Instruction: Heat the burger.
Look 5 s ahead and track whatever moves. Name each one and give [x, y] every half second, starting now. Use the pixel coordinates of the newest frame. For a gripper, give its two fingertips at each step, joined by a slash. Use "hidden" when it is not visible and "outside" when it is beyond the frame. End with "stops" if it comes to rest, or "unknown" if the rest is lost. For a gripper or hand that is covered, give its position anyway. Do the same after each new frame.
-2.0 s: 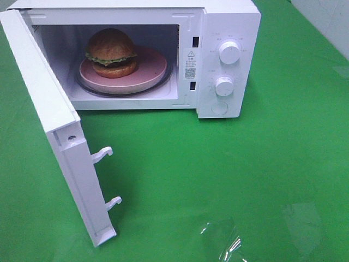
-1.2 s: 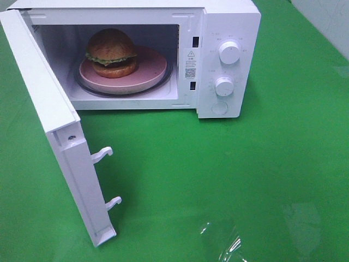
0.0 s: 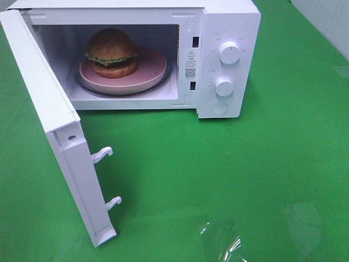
white microwave door: [55, 121] [55, 121] [55, 121] [55, 121] [55, 121] [55, 121] [94, 98] [111, 71] [112, 69] stops
left gripper: outside outside outside outside outside [22, 90]/[25, 113] [65, 87]/[71, 109] [105, 72]/[117, 90] [139, 63]/[152, 78] [160, 59]/[175, 74] [165, 80]/[180, 95]

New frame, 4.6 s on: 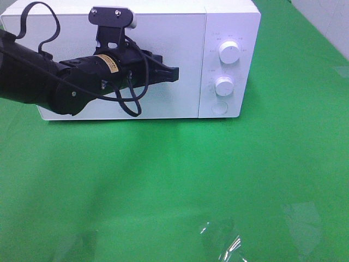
left gripper: [162, 60]/[178, 74] [166, 85]/[180, 100] [151, 136]/[155, 159] outside outside outside outside outside outside outside outside

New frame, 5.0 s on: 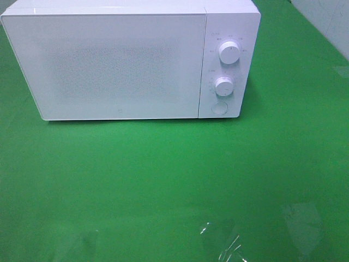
right gripper: outside outside outside outside outside outside [312, 91]/[314, 73] [273, 104]/[284, 83] [245, 100]/[264, 88] [218, 96]/[245, 92] [207, 91]/[238, 90]

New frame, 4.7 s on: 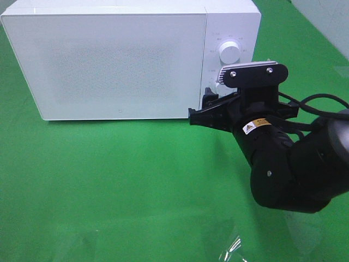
right gripper: [207, 95]/[238, 94] [207, 88]/[238, 87] [208, 84]/[238, 84] [208, 89]/[237, 89] [211, 89]/[235, 88] [214, 86]/[233, 88] [217, 83]/[231, 91] [220, 80]/[227, 93] [224, 78]/[224, 96] [225, 75]/[222, 95] [225, 73]/[221, 94]

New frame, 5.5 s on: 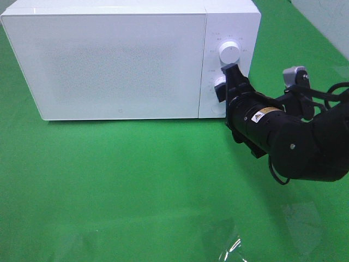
right gripper: [226, 70]/[220, 93] [209, 66]/[204, 85] [255, 97]/[253, 114] [307, 136]/[311, 150] outside outside outside outside outside outside [321, 75]/[326, 60]

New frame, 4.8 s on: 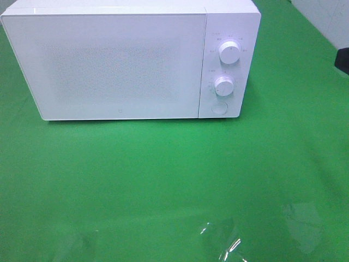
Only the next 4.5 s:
right gripper: [336, 64]/[339, 52] [299, 90]/[305, 73] [262, 116]/[272, 94] [217, 125]/[230, 106] [210, 107]/[218, 107] [225, 92]/[225, 112] [236, 105]/[234, 116] [233, 112]/[232, 120] [230, 117]/[230, 125] [228, 115]/[228, 121]

